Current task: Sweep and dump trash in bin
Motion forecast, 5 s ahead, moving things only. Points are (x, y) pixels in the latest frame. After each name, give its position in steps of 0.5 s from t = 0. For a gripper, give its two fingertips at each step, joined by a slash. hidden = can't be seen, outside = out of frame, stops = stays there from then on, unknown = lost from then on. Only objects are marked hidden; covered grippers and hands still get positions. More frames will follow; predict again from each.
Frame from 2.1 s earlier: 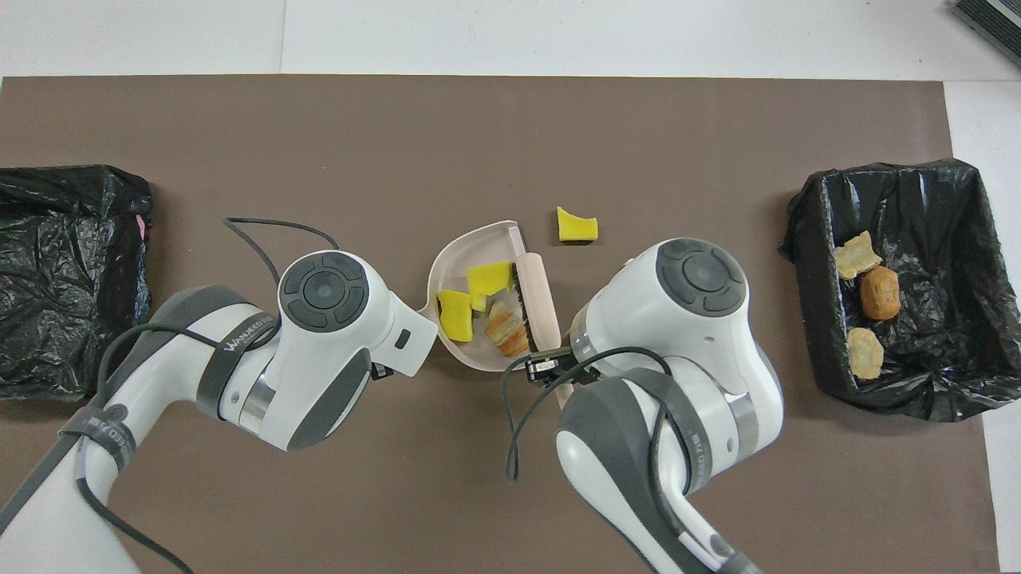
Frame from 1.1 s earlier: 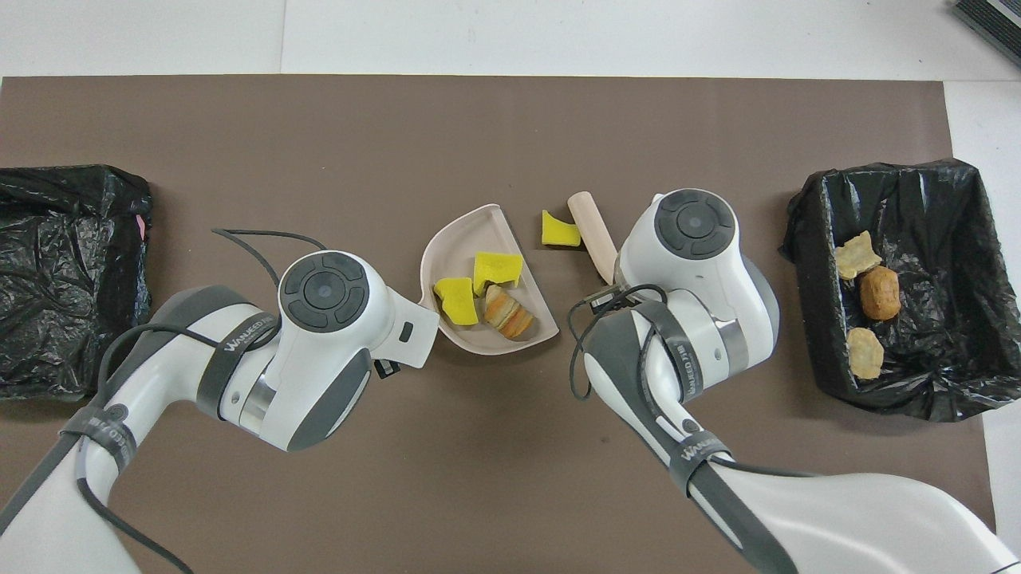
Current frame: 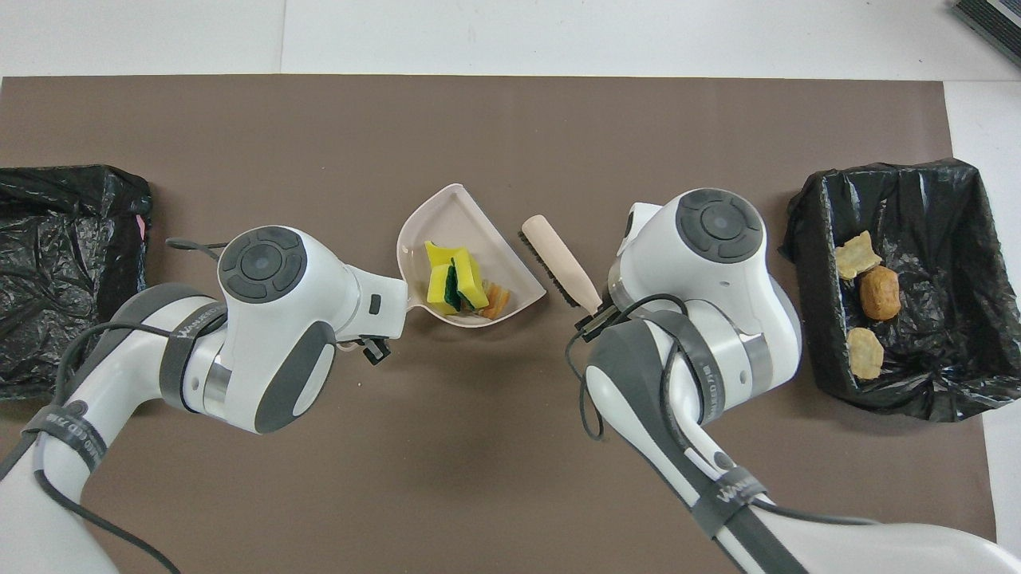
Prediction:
beige dustpan: (453, 266) (418, 247) (399, 241) (389, 252) (394, 261) (394, 262) (395, 262) (397, 264) (356, 242) (294, 233) (253, 232)
beige hand brush: (592, 305) (631, 319) (563, 403) (504, 430) (503, 431) (486, 447) (483, 460) stops
yellow-green sponge piece: (442, 285) (413, 265) (396, 257) (383, 271) (389, 280) (389, 281) (390, 281) (394, 282) (358, 259) (297, 245) (254, 244)
yellow-green sponge piece: (442, 258) (407, 238) (388, 231) (378, 245) (383, 253) (383, 254) (384, 254) (387, 255) (345, 233) (283, 221) (241, 219)
yellow-green sponge piece: (467, 279) (437, 254) (420, 247) (409, 260) (411, 269) (412, 269) (412, 270) (415, 271) (377, 246) (319, 234) (278, 231)
small croissant: (487, 298) (458, 276) (441, 268) (431, 279) (435, 285) (436, 285) (436, 286) (440, 287) (401, 262) (344, 251) (306, 247)
robot's left gripper: (374, 335)/(361, 318) (345, 313)/(330, 298) (329, 304)/(313, 290) (319, 326)/(303, 312) (327, 340)/(312, 326) (347, 341)/(302, 309) (361, 341)/(329, 313) (349, 329)/(336, 316) (310, 299)/(295, 286) (237, 282)/(221, 269) (210, 280)/(194, 267)
robot's right gripper: (609, 314)/(596, 323) (653, 341)/(636, 347) (581, 434)/(563, 437) (514, 457)/(497, 457) (514, 456)/(496, 457) (491, 478)/(475, 479) (493, 485)/(477, 485) (506, 488)/(467, 490) (542, 451)/(475, 457) (629, 380)/(555, 393) (763, 302)/(689, 325)

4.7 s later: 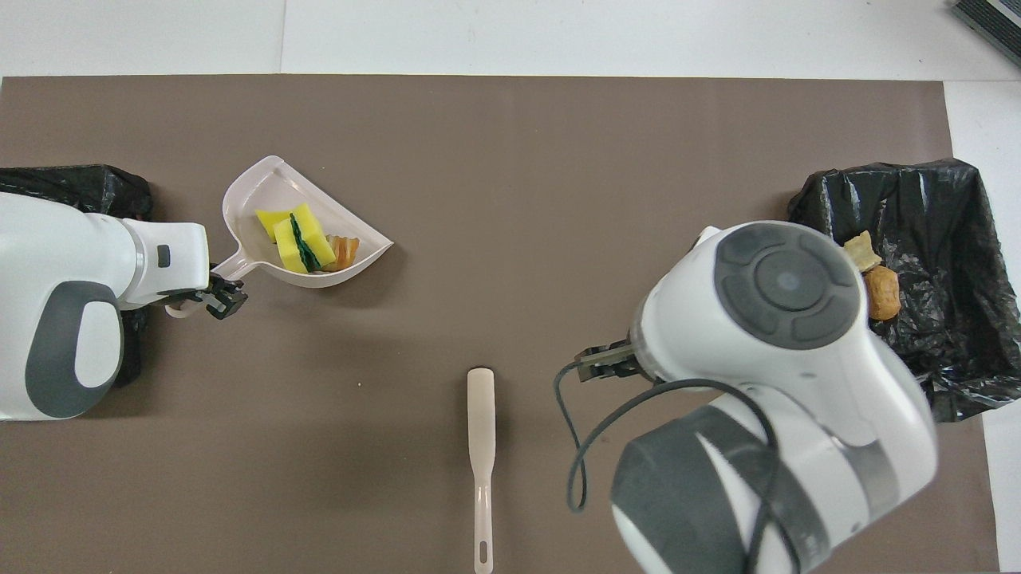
beige dustpan: (287, 234) (234, 231) (154, 235) (24, 258) hidden hidden hidden hidden hidden (30, 275) (165, 226)
yellow-green sponge piece: (290, 246) (233, 243) (148, 252) (6, 290) hidden hidden hidden (56, 260) (56, 260) (56, 260) hidden
yellow-green sponge piece: (274, 222) (222, 218) (140, 222) (0, 242) hidden hidden hidden (5, 225) (5, 214) (2, 210) hidden
yellow-green sponge piece: (311, 234) (258, 229) (173, 233) (21, 258) hidden hidden (13, 257) (22, 251) (23, 252) (22, 254) hidden
small croissant: (337, 252) (289, 245) (210, 246) (67, 266) hidden hidden (22, 288) (18, 287) stops
robot's left gripper: (236, 285)/(220, 272) (199, 277)/(183, 264) (90, 299)/(75, 284) outside outside outside outside outside outside outside (83, 284)/(63, 267)
robot's right gripper: (676, 350)/(600, 366) (818, 282)/(746, 308) (926, 261)/(848, 279) (941, 272)/(856, 282) (940, 272)/(856, 284) (942, 273)/(858, 285) (943, 278)/(858, 289) (942, 283)/(857, 295) stops

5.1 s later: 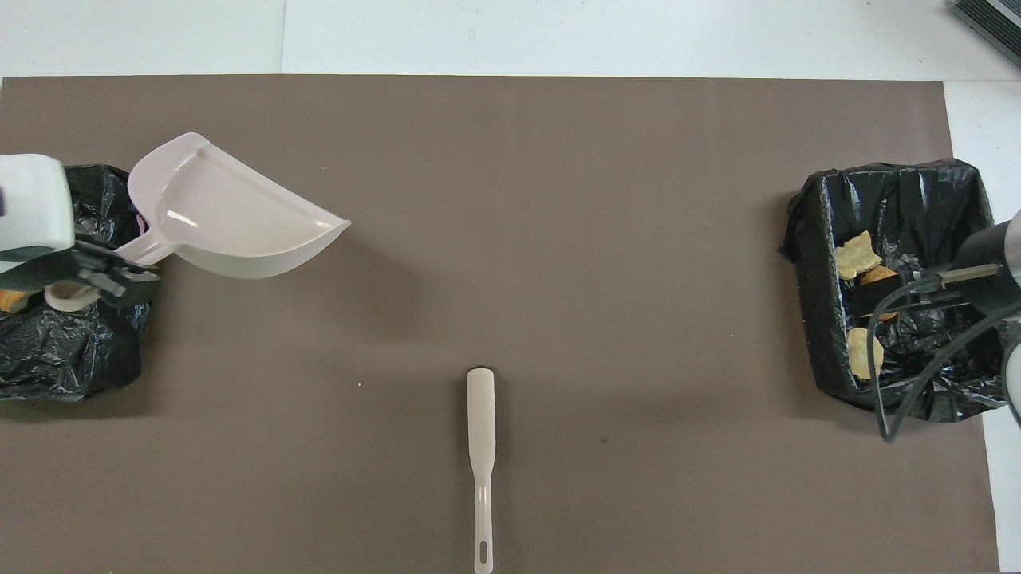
beige dustpan: (215, 217) (440, 225) (509, 222) (517, 228) (508, 234) stops
robot's left gripper: (149, 275)/(127, 260) (409, 271)/(388, 265) (497, 272)/(477, 268) (515, 294)/(496, 292) (523, 298)/(503, 301) (523, 275)/(464, 285) (440, 247)/(378, 259) (324, 261)/(256, 265) (228, 264)/(158, 272) (135, 253)/(54, 266) (110, 262)/(17, 273)

